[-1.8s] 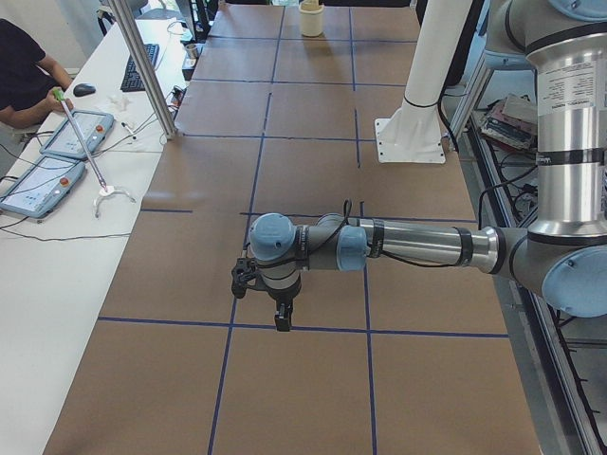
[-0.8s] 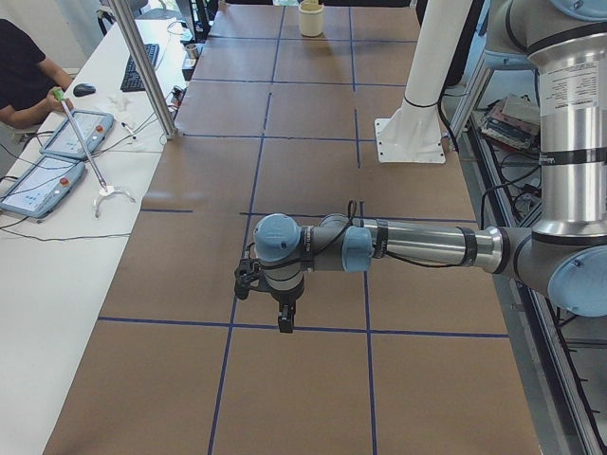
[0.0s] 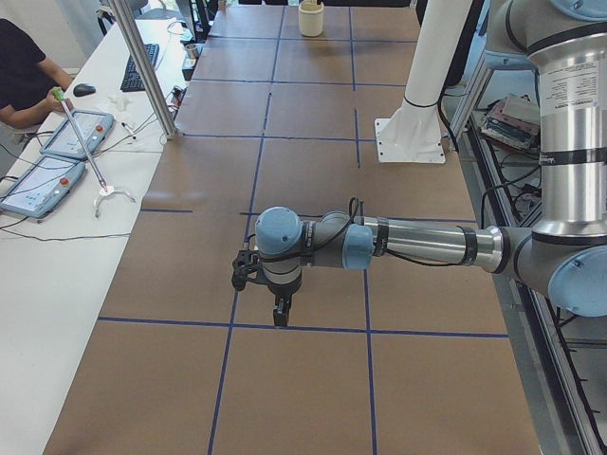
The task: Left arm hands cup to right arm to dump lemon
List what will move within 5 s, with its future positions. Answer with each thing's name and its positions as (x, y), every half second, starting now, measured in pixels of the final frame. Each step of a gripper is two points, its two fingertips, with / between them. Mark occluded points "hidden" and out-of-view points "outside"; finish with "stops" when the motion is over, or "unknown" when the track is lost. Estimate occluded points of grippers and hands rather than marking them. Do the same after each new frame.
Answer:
white mug: hidden hidden hidden hidden (275, 253) (275, 253) (273, 244) (261, 199) (250, 153) (251, 128) (252, 104)
robot's left gripper: (284, 320)/(289, 286) (277, 313)/(283, 280) (275, 291)/(278, 261) (281, 271)/(280, 244) (278, 269)/(278, 244) (279, 273)/(279, 253) (274, 252)/(274, 251) (255, 203)/(255, 202) (256, 158)/(256, 157) (262, 117)/(262, 116) (258, 97)/(258, 97)
robot's right gripper: (319, 6)/outside (318, 6)/outside (318, 6)/outside (319, 8)/(317, 1) (319, 10)/(317, 3) (319, 10)/(317, 4) (317, 13)/(314, 6) (309, 28)/(304, 22) (298, 39)/(291, 34) (291, 53)/(282, 46) (299, 79)/(289, 70)

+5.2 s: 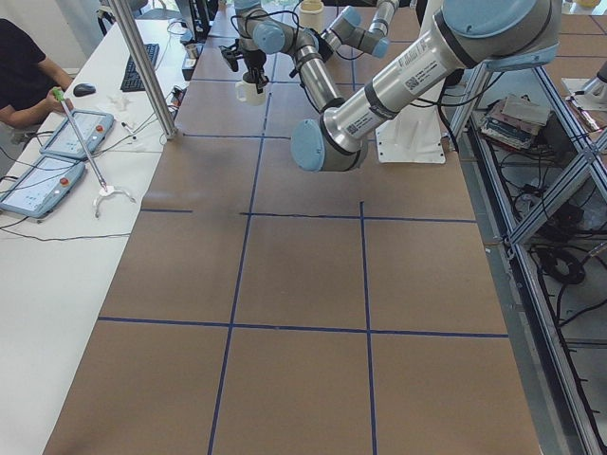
white mug: (252, 92) (263, 93) (270, 93) (277, 93) (283, 93) (287, 92) (290, 90) hidden hidden hidden hidden
robot's left gripper: (260, 94)/(260, 93) (271, 94)/(271, 93) (283, 92)/(283, 92) (290, 91)/(290, 91) (294, 94)/(293, 94) (298, 92)/(298, 92) (301, 91)/(300, 91) (303, 92)/(300, 88) (303, 83)/(292, 67) (299, 91)/(287, 76) (297, 102)/(285, 86)
robot's right gripper: (300, 88)/(291, 78) (298, 94)/(290, 81) (295, 96)/(288, 83) (294, 99)/(287, 86) (295, 100)/(288, 87) (297, 101)/(291, 87) (297, 102)/(291, 88) (297, 103)/(292, 90) (298, 104)/(293, 91) (303, 69)/(299, 59) (312, 29)/(309, 24)

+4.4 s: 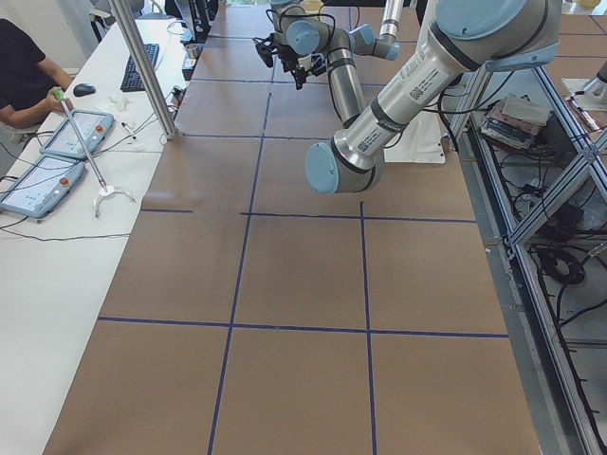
robot's left gripper: (299, 89)/(287, 74) (297, 101)/(286, 85) stops
robot's right gripper: (302, 77)/(298, 66) (311, 34)/(307, 28) (316, 9)/(314, 10) (309, 2)/(309, 11) outside/(306, 11) outside outside outside outside outside outside/(285, 12)

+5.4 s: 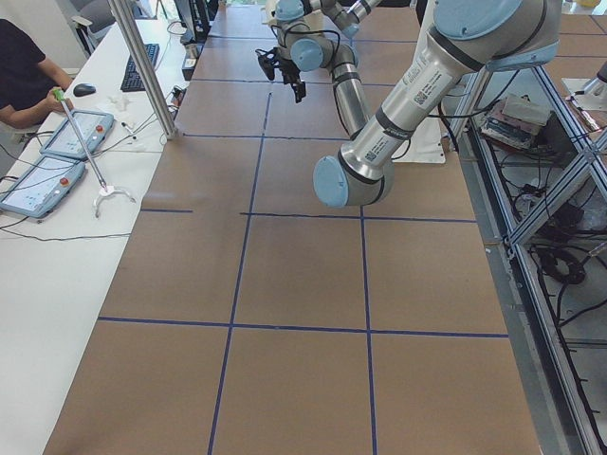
white mug: (272, 14) (277, 41) (282, 67) (287, 94) (287, 95) (287, 95) (288, 91) (289, 86) (290, 95) (289, 136) (288, 178)
robot's left gripper: (298, 102)/(287, 86) (297, 97)/(286, 80) (293, 87)/(283, 70) (295, 91)/(285, 76) (299, 98)/(289, 84) (298, 99)/(291, 89) (296, 96)/(294, 94) (298, 90)/(297, 89) (296, 87)/(295, 86) (300, 122)/(299, 121) (292, 177)/(292, 176)
robot's right gripper: (272, 16)/(276, 26) (273, 62)/(274, 61) (285, 97)/(283, 89) (289, 109)/(287, 96) (290, 110)/(289, 97) (291, 109)/(289, 96) (291, 108)/(289, 95) (300, 119)/(297, 104) (302, 122)/(299, 107) (288, 101)/(283, 88) (276, 79)/(272, 67)

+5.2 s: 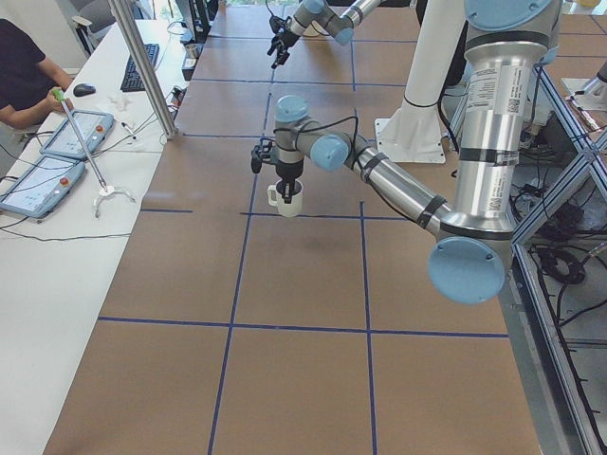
white mug: (287, 198) (290, 243) (290, 250) (289, 254) (288, 257) (288, 257) (288, 257) (288, 257) (288, 257) hidden hidden
robot's left gripper: (287, 205)/(288, 204) (288, 250)/(288, 249) (292, 260)/(293, 259) (289, 261)/(289, 260) (285, 260)/(285, 249) (274, 256)/(275, 229) (271, 266)/(277, 237) (274, 280)/(281, 249) (280, 309)/(285, 275) (284, 320)/(288, 286) (282, 316)/(287, 282)
robot's right gripper: (272, 68)/(269, 56) (280, 49)/(278, 40) (285, 41)/(284, 32) (286, 40)/(284, 32) (286, 39)/(284, 30) (285, 25)/(285, 17) (301, 9)/(301, 1) (319, 7)/outside stops

